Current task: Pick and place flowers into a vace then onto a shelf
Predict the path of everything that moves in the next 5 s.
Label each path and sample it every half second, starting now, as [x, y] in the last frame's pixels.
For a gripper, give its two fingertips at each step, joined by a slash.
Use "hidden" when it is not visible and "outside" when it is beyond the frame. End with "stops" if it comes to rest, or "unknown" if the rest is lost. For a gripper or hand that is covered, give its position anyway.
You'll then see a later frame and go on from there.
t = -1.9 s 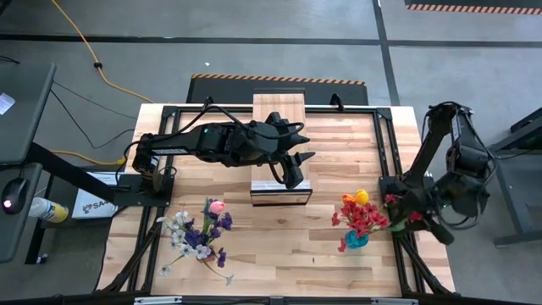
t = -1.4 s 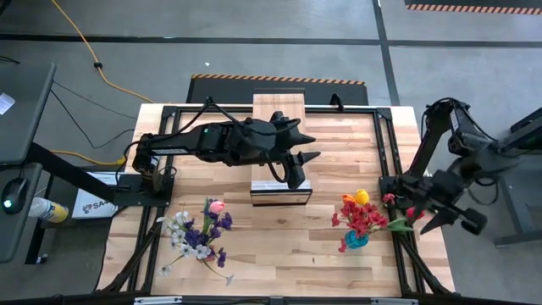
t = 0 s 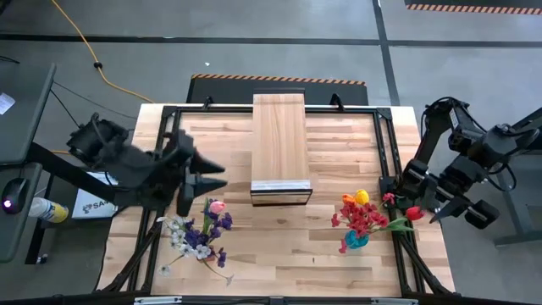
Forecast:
robot's left gripper: [226, 168]/[228, 183] [191, 210]/[192, 223] [174, 225]/[170, 242] [171, 202]/[164, 222] [172, 173]/[169, 188] [174, 181]/[169, 193] [173, 184]/[168, 195] [169, 190]/[167, 197] [168, 207]/[169, 214] [171, 223]/[173, 229] [177, 232]/[178, 238]
robot's right gripper: [430, 223]/[419, 215] [418, 213]/[409, 204] [414, 221]/[405, 211] [405, 212]/[398, 202] [403, 210]/[396, 200] stops

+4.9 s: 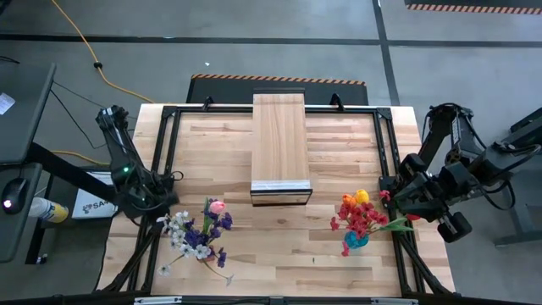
robot's left gripper: [176, 230]/[177, 235] [184, 235]/[183, 240] [188, 230]/[188, 236] [188, 230]/[187, 237] [188, 230]/[187, 236] [186, 227]/[185, 235] [178, 225]/[178, 234] [181, 222]/[181, 231] [185, 217]/[185, 226] stops
robot's right gripper: [400, 208]/[394, 198] [400, 208]/[394, 198] [401, 207]/[395, 197] [402, 206]/[396, 196] [402, 205]/[396, 195] [398, 192]/[392, 183] stops

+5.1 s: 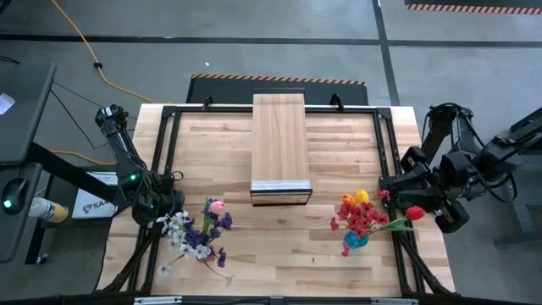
robot's left gripper: [189, 219]/[187, 228] [190, 222]/[186, 232] [193, 220]/[186, 231] [191, 218]/[183, 229] [189, 223]/[180, 233] [193, 231]/[185, 241] [197, 234]/[190, 245] [201, 237]/[194, 248] [201, 244]/[193, 255] [203, 246]/[195, 257] [204, 249]/[195, 260]

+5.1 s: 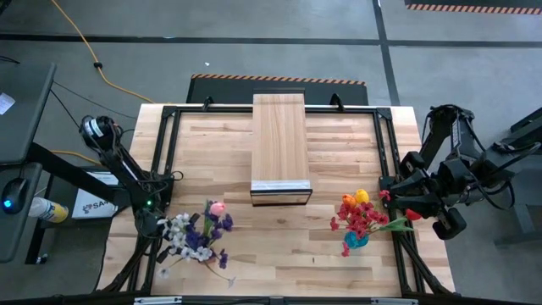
robot's left gripper: [204, 250]/[195, 261] [205, 253]/[196, 264] [206, 253]/[197, 265] [206, 253]/[197, 265] [207, 252]/[198, 264] [208, 255]/[200, 266] [209, 254]/[200, 266] [209, 254]/[200, 266] [209, 255]/[200, 266] [211, 249]/[204, 261] [215, 250]/[209, 263]

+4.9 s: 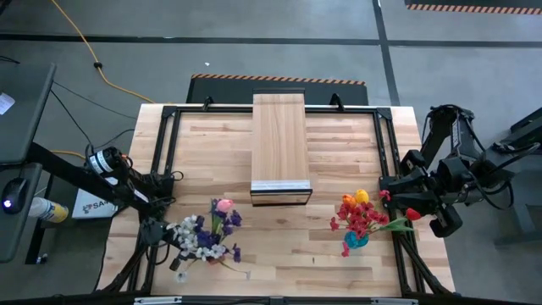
red vase with purple, white and pink flowers: [209, 238] [212, 234] [213, 232] [213, 232] [214, 231] [215, 228] [219, 225] stops
robot's left gripper: [214, 249]/[208, 262] [218, 246]/[212, 259] [218, 244]/[214, 257] [218, 244]/[214, 257] [218, 243]/[214, 256] [219, 241]/[215, 254] stops

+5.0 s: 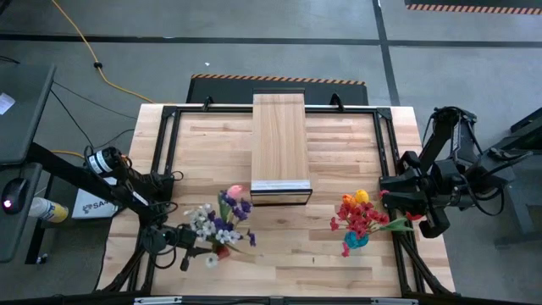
robot's left gripper: [219, 244]/[217, 252] [219, 245]/[218, 249] [218, 244]/[217, 248] [219, 238]/[217, 252] [220, 237]/[216, 255] [220, 237]/[216, 256] [220, 234]/[217, 255] [221, 233]/[217, 253] [221, 229]/[219, 250] [229, 229]/[226, 250] [231, 231]/[228, 252]

